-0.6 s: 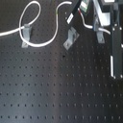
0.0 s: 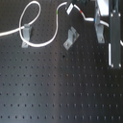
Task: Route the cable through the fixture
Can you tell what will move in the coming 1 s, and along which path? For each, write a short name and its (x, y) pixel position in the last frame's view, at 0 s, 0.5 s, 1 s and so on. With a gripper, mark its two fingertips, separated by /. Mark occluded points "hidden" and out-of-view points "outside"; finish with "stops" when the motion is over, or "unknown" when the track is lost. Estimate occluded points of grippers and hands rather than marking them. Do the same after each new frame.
robot gripper: (97, 23)/(97, 21) (97, 21)/(97, 19) (98, 21)/(97, 18)

